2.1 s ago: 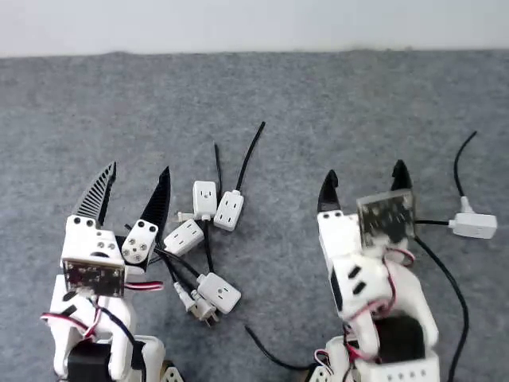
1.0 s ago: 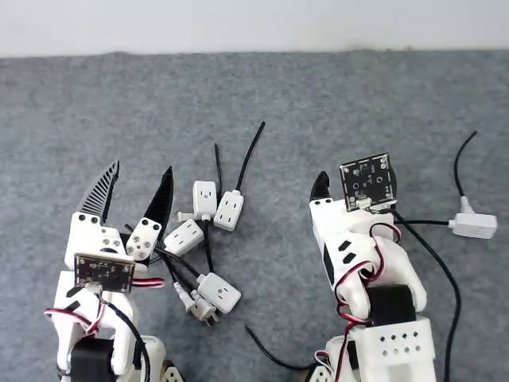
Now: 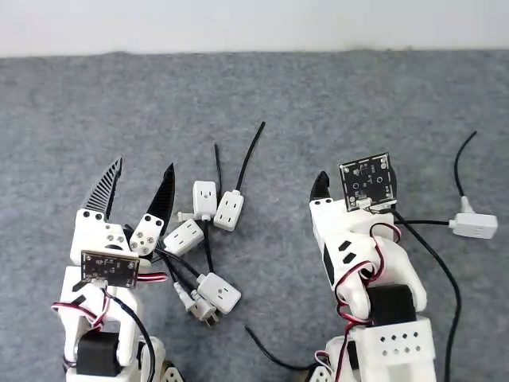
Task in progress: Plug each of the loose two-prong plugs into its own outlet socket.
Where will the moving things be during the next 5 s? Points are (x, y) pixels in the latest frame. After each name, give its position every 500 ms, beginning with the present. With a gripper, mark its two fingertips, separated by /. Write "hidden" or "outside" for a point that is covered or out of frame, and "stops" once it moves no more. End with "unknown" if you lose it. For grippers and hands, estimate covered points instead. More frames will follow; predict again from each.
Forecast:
white outlet socket: (229, 210) (229, 210) (229, 210) (229, 210) (229, 210) (229, 210) (229, 210) (229, 210) (231, 208) (249, 209) (268, 211)
white outlet socket: (204, 200) (204, 200) (204, 200) (204, 200) (204, 200) (204, 200) (204, 200) hidden hidden hidden (231, 199)
white two-prong plug: (188, 217) (188, 217) (188, 217) (188, 217) (188, 217) (188, 217) (188, 217) (188, 217) (179, 212) stops
left gripper: (122, 158)/(173, 162) (116, 150)/(166, 152) (111, 142)/(160, 142) (109, 140)/(159, 139) (109, 139)/(158, 138) (108, 142)/(155, 140) (100, 148)/(144, 144) (86, 148)/(127, 140) (76, 145)/(117, 135) (74, 145)/(114, 134) (72, 145)/(112, 134)
right gripper: (323, 171)/(386, 162) (323, 171)/(386, 162) (323, 171)/(386, 162) (323, 171)/(386, 162) (323, 171)/(386, 162) (293, 186)/(346, 169) (256, 211)/(296, 187) (207, 238)/(235, 209) (191, 221)/(220, 195) (209, 217)/(238, 194) (229, 213)/(260, 194)

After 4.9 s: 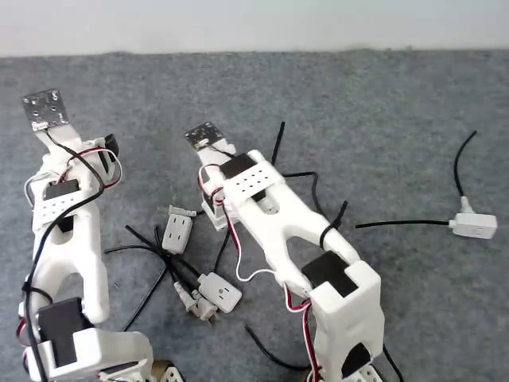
white outlet socket: (263, 211) (288, 212) hidden hidden hidden (348, 214) stops
white outlet socket: (219, 292) (219, 292) (219, 292) (219, 292) (219, 292) (219, 292) (219, 292) (223, 286) (245, 257) (260, 243) (274, 228)
white two-prong plug: (204, 307) (204, 307) (204, 307) (204, 307) (204, 307) (204, 307) (204, 307) (207, 301) (221, 276) stops
right gripper: (223, 213)/(253, 193) (256, 210)/(289, 195) (278, 205)/(312, 192) (303, 204)/(338, 195) (283, 213)/(317, 199) (234, 237)/(265, 211) (201, 280)/(227, 252) (210, 299)/(229, 272) (231, 271)/(246, 248) (233, 263)/(251, 240) (236, 255)/(256, 232)

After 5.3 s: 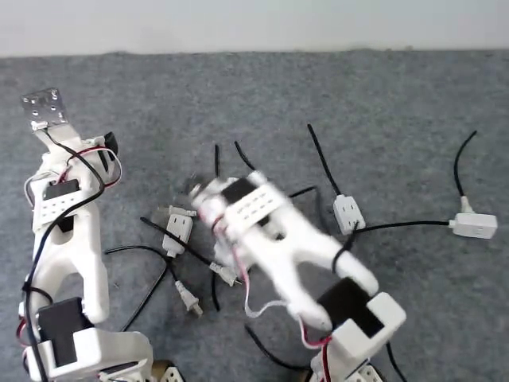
white outlet socket: (282, 219) (287, 220) (292, 220) (293, 220) (293, 220) hidden hidden hidden hidden hidden (293, 220)
white two-prong plug: (224, 274) (224, 274) (224, 274) (224, 274) (223, 273) (220, 240) (217, 186) (213, 132) (188, 167) (187, 180) (190, 191)
left gripper: (72, 143)/(111, 132) (72, 143)/(111, 132) (72, 143)/(111, 132) (72, 143)/(111, 132) (72, 143)/(111, 132) (76, 147)/(120, 139) (83, 153)/(135, 150) (90, 159)/(150, 162) (135, 176)/(191, 199) (158, 191)/(213, 229) (165, 197)/(220, 240)
right gripper: (237, 251)/(259, 227) (227, 264)/(250, 238) (217, 277)/(240, 249) (216, 282)/(236, 258) (216, 277)/(229, 263) (213, 242)/(222, 232) (207, 189)/(217, 178) (200, 136)/(212, 123) (163, 168)/(174, 150) (159, 180)/(169, 160) (164, 190)/(173, 172)

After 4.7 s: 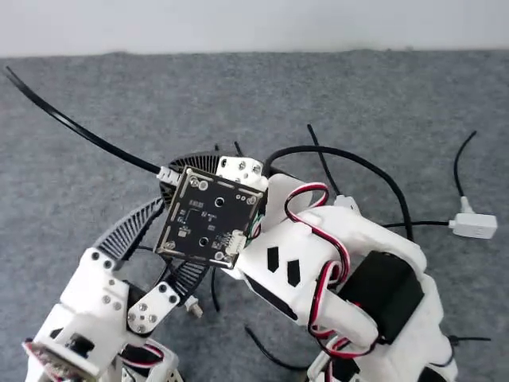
white two-prong plug: (188, 184) (191, 196) (192, 222) (198, 230) (197, 219) (196, 217) (195, 214) (203, 239) (216, 279) stops
left gripper: (165, 197)/(220, 240) (165, 197)/(220, 240) (175, 194)/(223, 231) (170, 188)/(218, 222) (164, 185)/(213, 215) (163, 184)/(213, 210) (162, 183)/(213, 206) (157, 182)/(208, 199) (110, 172)/(163, 176) (48, 154)/(104, 145) (43, 140)/(95, 132)
right gripper: (161, 182)/(170, 163) (165, 195)/(174, 177) (167, 226)/(175, 207) (187, 241)/(195, 220) (200, 235)/(208, 216) (201, 230)/(210, 212) (203, 226)/(213, 208) (209, 219)/(222, 200) (206, 234)/(227, 206) (193, 272)/(219, 238) (200, 290)/(220, 259)

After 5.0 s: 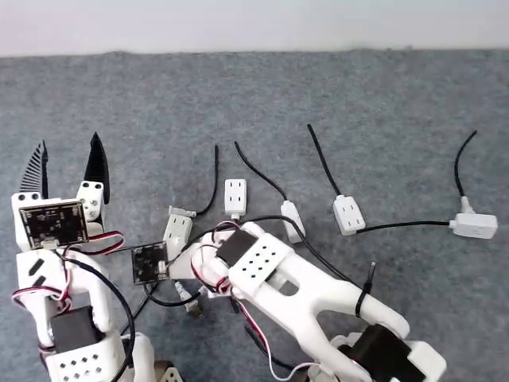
white two-prong plug: (216, 279) (216, 279) (216, 279) (216, 278) (207, 225) (212, 174) (224, 163) (211, 177) (204, 187) (202, 196) (202, 200)
left gripper: (43, 140)/(95, 132) (40, 139)/(93, 131) (28, 140)/(82, 131) (27, 140)/(81, 131) (57, 146)/(112, 138) (113, 158)/(167, 160) (171, 175)/(222, 196) (185, 181)/(233, 212) (180, 186)/(228, 217) (178, 190)/(226, 223) (173, 186)/(222, 217)
right gripper: (200, 290)/(220, 259) (203, 300)/(219, 271) (209, 289)/(221, 271) (211, 283)/(220, 272) (202, 231)/(211, 219) (204, 179)/(213, 166) (211, 167)/(221, 153) (200, 178)/(209, 163) (193, 189)/(202, 173) (196, 202)/(205, 186) (202, 206)/(212, 190)

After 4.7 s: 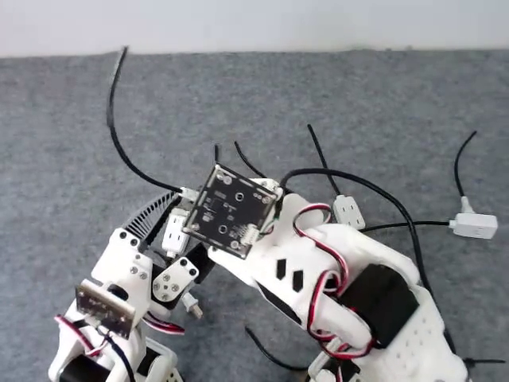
white two-prong plug: (203, 199) (202, 201) (201, 203) (200, 203) (181, 198) (182, 199) (183, 199) (193, 212) (211, 234) (228, 256) (238, 270)
left gripper: (179, 190)/(227, 224) (170, 183)/(219, 212) (161, 176)/(211, 201) (152, 171)/(204, 192) (129, 166)/(185, 175) (131, 167)/(186, 175) (132, 167)/(187, 175) (122, 164)/(178, 170) (105, 160)/(161, 162) (88, 157)/(145, 154) (74, 156)/(131, 150)
right gripper: (201, 206)/(211, 190) (203, 206)/(213, 190) (205, 205)/(215, 190) (207, 205)/(217, 189) (203, 212)/(212, 196) (202, 206)/(211, 191) (201, 204)/(211, 189) (204, 217)/(214, 202) (208, 239)/(218, 223) (213, 260)/(223, 244) (217, 276)/(230, 257)

